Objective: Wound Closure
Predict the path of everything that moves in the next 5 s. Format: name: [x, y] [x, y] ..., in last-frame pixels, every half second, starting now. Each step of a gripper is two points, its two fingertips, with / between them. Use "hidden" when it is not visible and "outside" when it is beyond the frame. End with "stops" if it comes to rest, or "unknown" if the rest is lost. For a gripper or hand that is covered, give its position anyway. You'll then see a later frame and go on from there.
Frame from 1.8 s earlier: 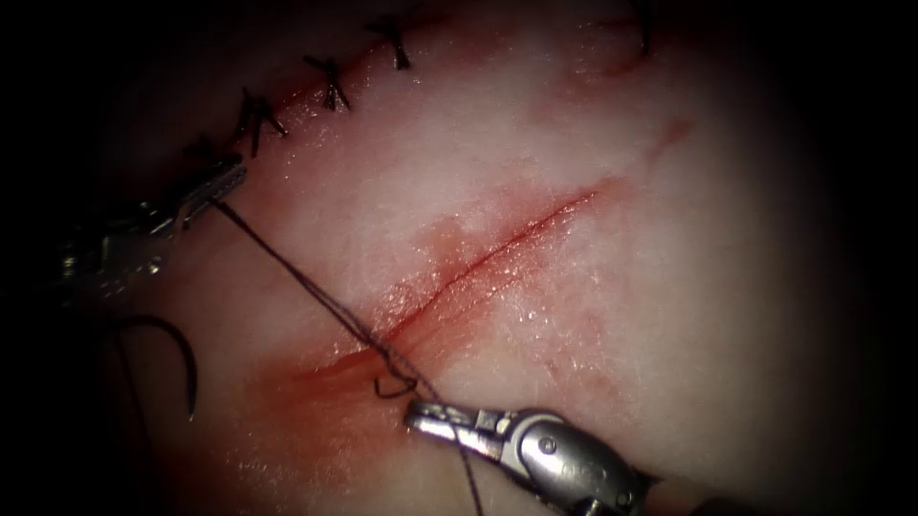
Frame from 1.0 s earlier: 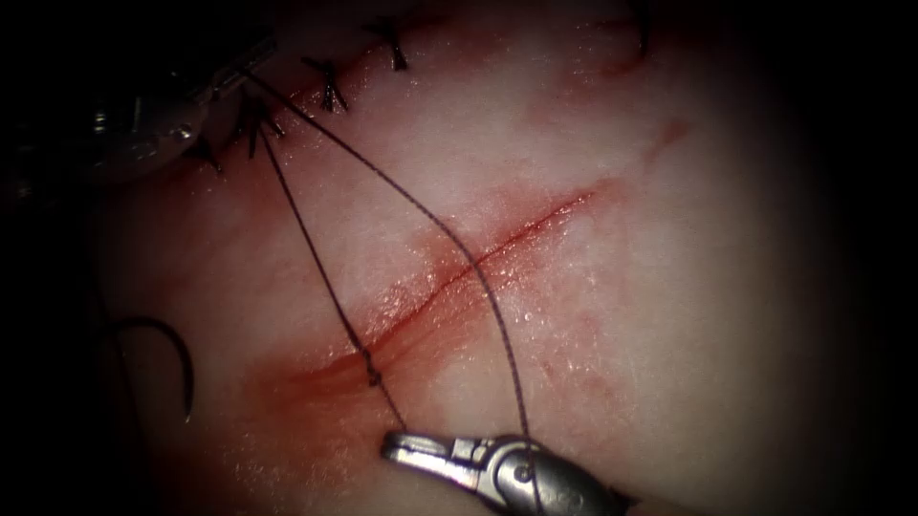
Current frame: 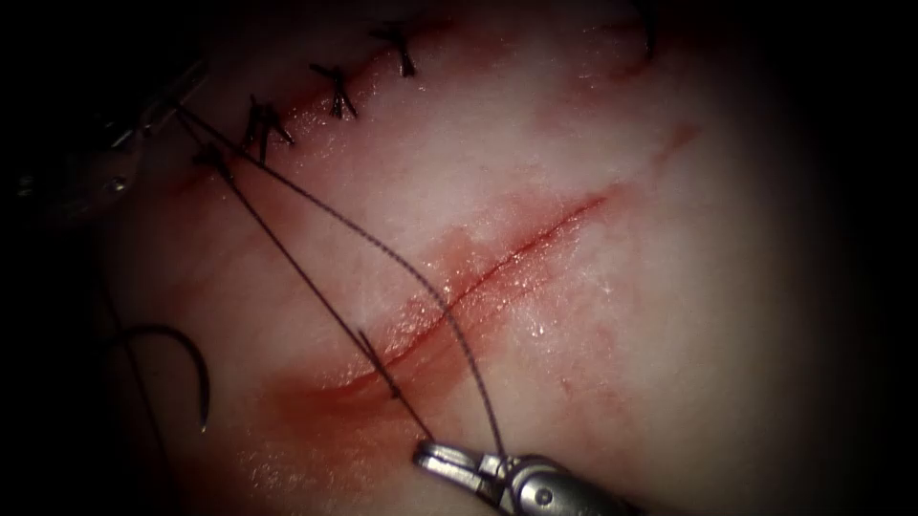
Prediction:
black suture thread: [359, 280] [356, 272] [324, 351] [325, 350] [349, 375] [361, 373] [361, 376] [360, 379] stops
left gripper: [201, 63]/[207, 73] [218, 50]/[224, 60] [290, 225]/[293, 245] [327, 410]/[327, 429] [377, 456]/[377, 475] [393, 442]/[393, 459] [378, 385]/[378, 401] [366, 339]/[366, 355] [365, 338]/[365, 353] [363, 344]/[363, 359] [364, 356]/[363, 372]
right gripper: [420, 447]/[416, 459] [417, 462]/[412, 474] [416, 424]/[402, 510] [390, 385]/[393, 457] [287, 354]/[289, 368] [260, 314]/[265, 330] [286, 307]/[291, 323] [314, 319]/[321, 334] [353, 406]/[365, 417] [386, 461]/[408, 467] [372, 449]/[434, 459]

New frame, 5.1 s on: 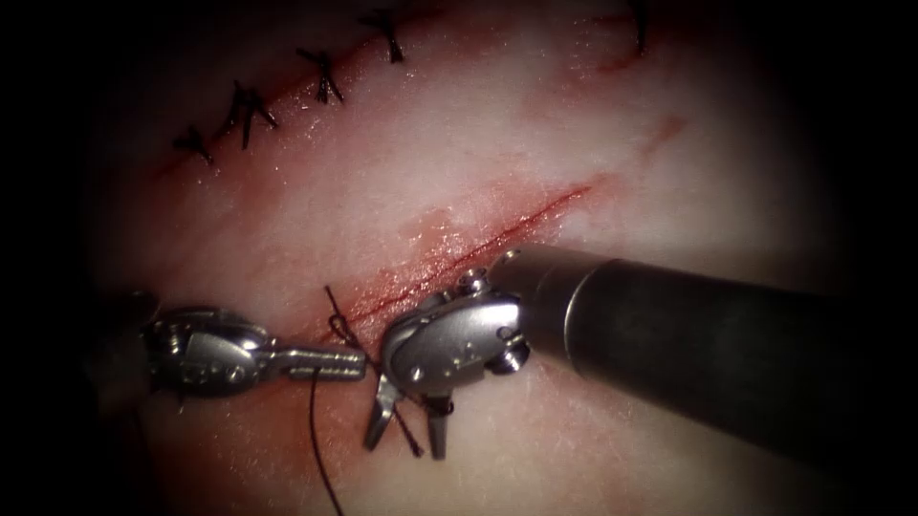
black suture thread: [359, 384] [353, 384] [356, 384] [361, 384] [359, 380] [356, 376] [355, 376] [348, 366] [341, 358] [338, 358] [324, 358]
left gripper: [364, 358]/[363, 374] [357, 374]/[354, 390] [356, 440]/[353, 454] [364, 476]/[361, 492] outside outside outside outside outside outside [359, 424]/[355, 445]
right gripper: [369, 447]/[439, 457] [387, 453]/[400, 457] [370, 437]/[384, 441] [377, 419]/[393, 423] [344, 347]/[359, 353] [311, 275]/[324, 284] [297, 266]/[311, 277] [274, 241]/[317, 283] [279, 249]/[319, 295] [299, 310]/[305, 325] [277, 359]/[284, 374]

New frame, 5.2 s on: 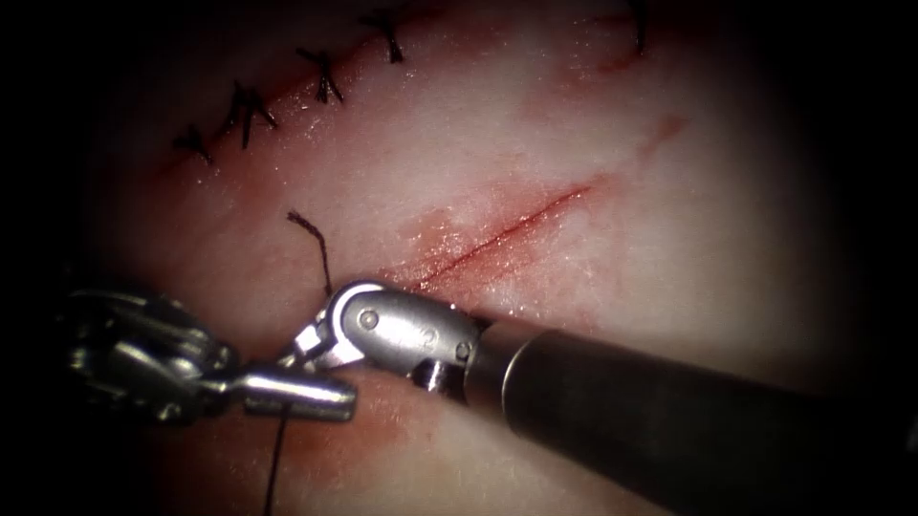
black suture thread: [316, 358] [305, 349] [293, 340] [293, 336] [321, 349] [328, 350] [327, 345] [334, 341] [337, 344] [336, 348] [325, 351]
left gripper: [356, 394]/[351, 414] [324, 346]/[319, 364] [292, 298]/[288, 314] [283, 294]/[279, 311] [342, 327]/[339, 344] [353, 350]/[350, 367] [354, 338]/[353, 354] [358, 337]/[356, 353] [363, 343]/[363, 358] [367, 346]/[367, 361] [347, 337]/[347, 352]
right gripper: [268, 377]/[277, 391] [260, 355]/[266, 370] [251, 334]/[256, 350] [263, 315]/[270, 340] [267, 294]/[281, 347] [270, 280]/[274, 324] [283, 258]/[267, 340] [314, 231]/[280, 304] [318, 232]/[278, 296] [297, 215]/[255, 279] [306, 243]/[272, 295]

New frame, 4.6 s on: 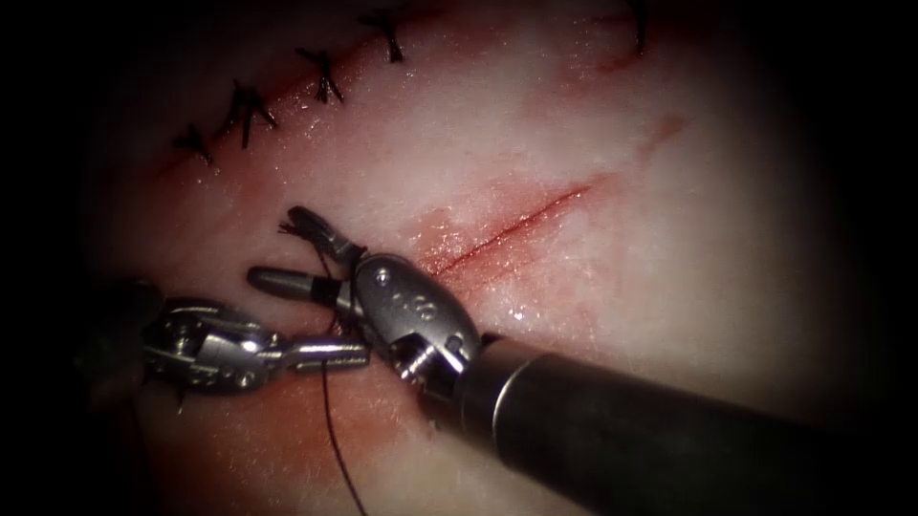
black suture thread: [336, 348] [323, 352] [310, 356] [297, 360] [306, 328] [310, 304] [306, 295] [303, 285] [287, 326] [276, 359] [275, 372]
left gripper: [367, 347]/[367, 361] [341, 334]/[341, 349] [316, 321]/[316, 337] [290, 308]/[290, 325] [262, 195]/[266, 212] [239, 117]/[245, 133] [222, 91]/[228, 106] [205, 64]/[212, 79] [249, 199]/[255, 219] [259, 290]/[265, 315] [260, 326]/[266, 351]
right gripper: [293, 211]/[250, 275] [309, 251]/[278, 300] [325, 292]/[306, 324] [341, 333]/[334, 348] [349, 360]/[341, 374] [356, 382]/[349, 395] [363, 396]/[356, 409] [370, 410]/[363, 423] [372, 345]/[352, 413] [348, 293]/[322, 378] [310, 278]/[286, 358]

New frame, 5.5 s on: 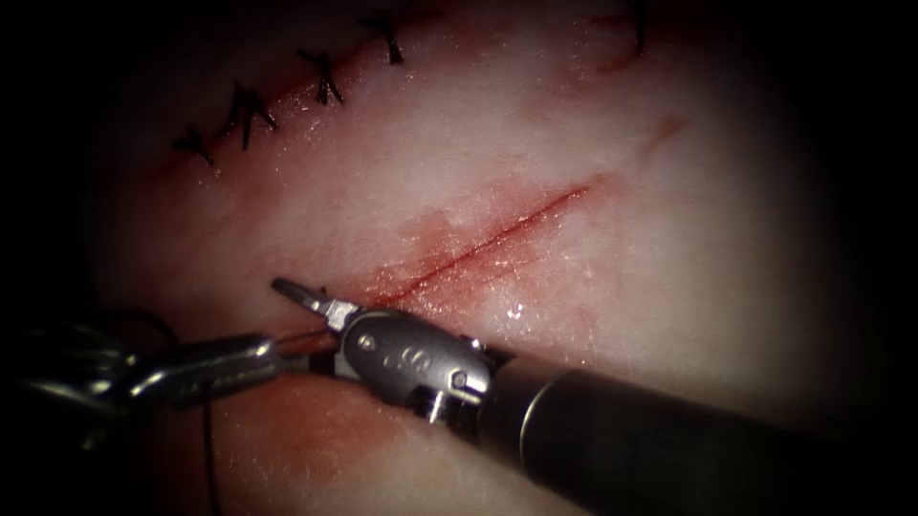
black suture thread: [280, 376] [285, 381] [291, 390] [334, 420] [507, 485] [624, 485] [617, 477] stops
left gripper: [271, 344]/[277, 368] [286, 362]/[291, 388] [290, 387]/[295, 412] [290, 430]/[296, 454] outside [570, 456]/[578, 490] [427, 384]/[448, 490] [426, 382]/[441, 425] [432, 381]/[442, 414] [423, 368]/[435, 403] [413, 370]/[429, 427]
right gripper: [274, 282]/[252, 360] [254, 282]/[236, 361] [251, 292]/[238, 349] [312, 285]/[303, 315] [528, 206]/[502, 296] [563, 221]/[538, 305] [543, 243]/[519, 327] [535, 267]/[510, 355] [525, 285]/[502, 371] [518, 285]/[496, 370] [516, 285]/[495, 370]

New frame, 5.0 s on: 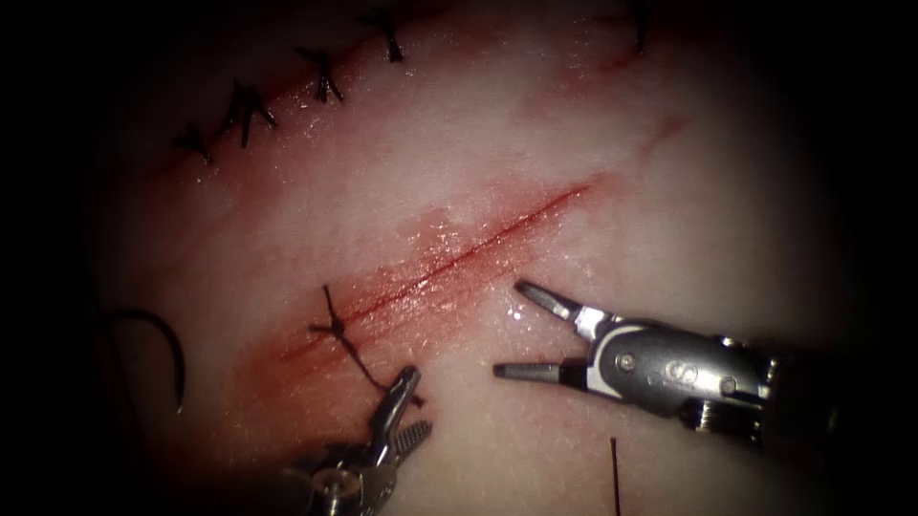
short black suture offcut: [386, 388] [375, 394] [369, 399] [366, 400] [365, 400] [365, 401] [366, 403] [353, 414] [316, 439] [292, 447] [253, 456]
left gripper: [413, 370]/[429, 427] [407, 388]/[415, 416] [398, 404]/[402, 415] [390, 404]/[394, 416] [389, 405]/[393, 417] [390, 408]/[394, 419] [392, 411]/[396, 422] [379, 424]/[384, 435] [345, 451]/[350, 462] [318, 457]/[325, 473] [260, 477]/[274, 500]
right gripper: [516, 285]/[495, 370] [500, 297]/[483, 384] [428, 315]/[423, 401] [336, 331]/[353, 401] [285, 332]/[306, 402] [264, 337]/[281, 399] [262, 344]/[272, 393] [307, 334]/[311, 385] [423, 298]/[423, 374] [513, 292]/[510, 378] [524, 307]/[519, 392]

